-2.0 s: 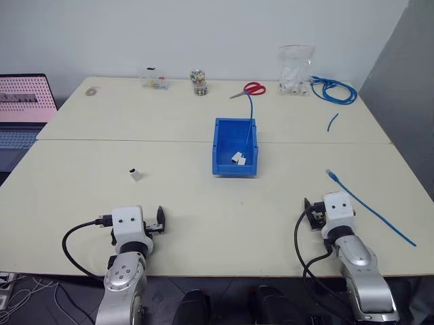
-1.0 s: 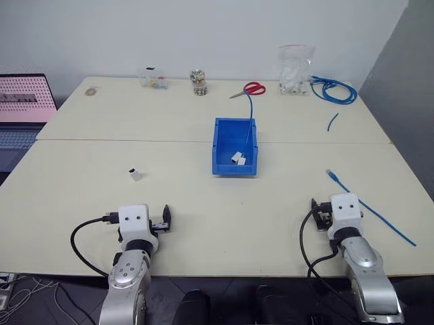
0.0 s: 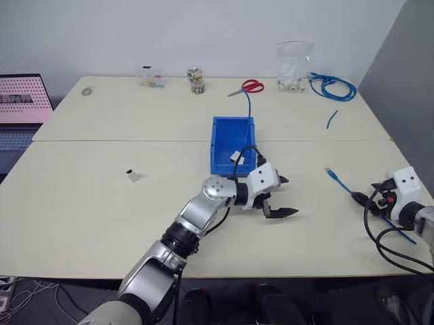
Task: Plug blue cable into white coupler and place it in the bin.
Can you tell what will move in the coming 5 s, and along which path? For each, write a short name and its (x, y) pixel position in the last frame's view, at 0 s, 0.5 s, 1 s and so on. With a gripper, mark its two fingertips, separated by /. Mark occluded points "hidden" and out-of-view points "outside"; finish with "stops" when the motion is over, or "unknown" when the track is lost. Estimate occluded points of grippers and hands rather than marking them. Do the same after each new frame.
blue ethernet cable: (370, 209) (370, 209) (366, 209) (307, 206) (277, 207) (248, 208) (237, 209) (235, 209) (236, 203) (260, 188) (288, 179)
white coupler: (132, 176) (132, 176) (132, 176) (120, 182) (125, 178) (131, 175) (129, 175) hidden hidden hidden (128, 178)
left gripper: (290, 181)/(299, 211) (288, 187)/(296, 217) (287, 191)/(296, 221) (239, 196)/(256, 223) (204, 199)/(222, 224) (169, 203)/(189, 226) (183, 194)/(191, 219) (197, 197)/(194, 215) (197, 205)/(196, 212) (224, 205)/(224, 210) (251, 207)/(252, 210)
right gripper: (350, 193)/(371, 184) (343, 199)/(357, 191) (348, 197)/(351, 194) (289, 198)/(291, 194) (269, 206)/(274, 195) (248, 215)/(256, 196) (251, 222)/(263, 200) (266, 224)/(281, 204) (268, 221)/(285, 203) (260, 211)/(274, 199) (248, 200)/(256, 195)

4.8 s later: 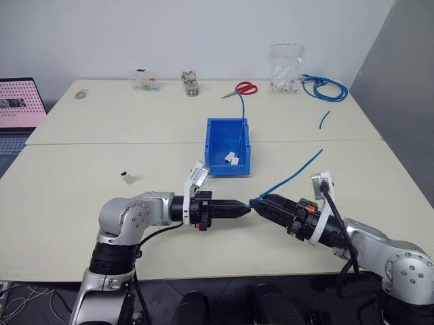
blue ethernet cable: (287, 180) (289, 177) (291, 170) (295, 161) (292, 154) (288, 147) (288, 143) (287, 144) (277, 148) (268, 156) (266, 157)
white coupler: (128, 178) (128, 178) (128, 178) (128, 178) hidden hidden hidden hidden (244, 218) (251, 218) (249, 218)
left gripper: (250, 207)/(251, 210) (253, 207)/(254, 210) (248, 214)/(249, 225) (236, 219)/(240, 239) (195, 202)/(204, 213) (155, 186)/(168, 187) (130, 177)/(143, 173) (174, 193)/(182, 195) (246, 214)/(250, 225) (253, 216)/(256, 228) (251, 217)/(255, 228)
right gripper: (249, 202)/(260, 195) (245, 198)/(250, 195) (250, 193)/(253, 190) (255, 183)/(257, 180) (253, 178)/(255, 175) (250, 173)/(252, 170) (250, 170)/(252, 167) (250, 178)/(252, 174) (245, 195)/(248, 190) (245, 209)/(247, 203) (244, 210)/(246, 204)

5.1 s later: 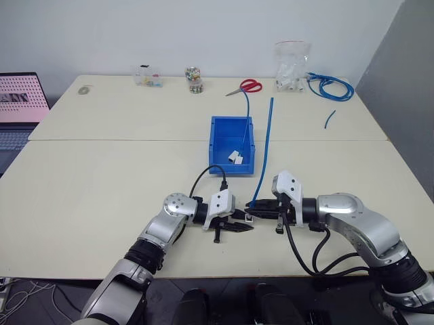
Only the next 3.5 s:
blue ethernet cable: (266, 157) (264, 160) (263, 164) (262, 165) (262, 166) (269, 123) (261, 97) (255, 106)
white coupler: (249, 218) (249, 218) (249, 219) (248, 219) (248, 220) (239, 183) (228, 152) (227, 146)
left gripper: (251, 217)/(254, 228) (251, 217)/(254, 228) (251, 217)/(254, 228) (250, 214)/(253, 229) (249, 211)/(253, 229) (226, 186)/(240, 208) (198, 172)/(224, 186) (188, 172)/(216, 180)
right gripper: (244, 211)/(245, 204) (244, 213)/(245, 207) (245, 216)/(245, 209) (244, 217)/(245, 210) (244, 217)/(245, 210) (239, 173)/(241, 169) (238, 136)/(242, 132) (245, 126)/(262, 122)

